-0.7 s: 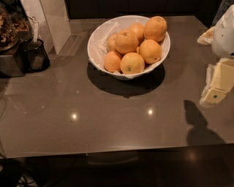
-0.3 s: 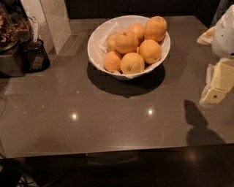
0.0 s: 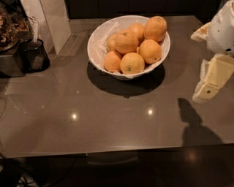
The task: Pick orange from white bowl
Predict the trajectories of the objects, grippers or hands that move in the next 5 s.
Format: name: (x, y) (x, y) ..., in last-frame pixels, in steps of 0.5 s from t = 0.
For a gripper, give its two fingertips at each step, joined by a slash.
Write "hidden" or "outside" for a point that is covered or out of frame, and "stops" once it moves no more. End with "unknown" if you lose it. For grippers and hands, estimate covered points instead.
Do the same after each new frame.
robot gripper: (197, 100)/(192, 37) (168, 84)/(161, 28) (145, 74)/(135, 22) (145, 69)/(137, 15) (144, 56)/(141, 7) (144, 44)/(144, 0) (143, 46)/(146, 0) (133, 52)/(138, 8) (125, 55)/(132, 16) (119, 56)/(127, 22) (117, 54)/(126, 27)

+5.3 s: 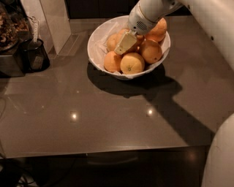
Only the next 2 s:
orange: (127, 41) (127, 40) (129, 38) (135, 32) (143, 30)
robot gripper: (117, 53)/(125, 29) (118, 52)/(126, 28) (120, 50)/(128, 26) (126, 43)/(130, 17) (134, 43)/(135, 15)

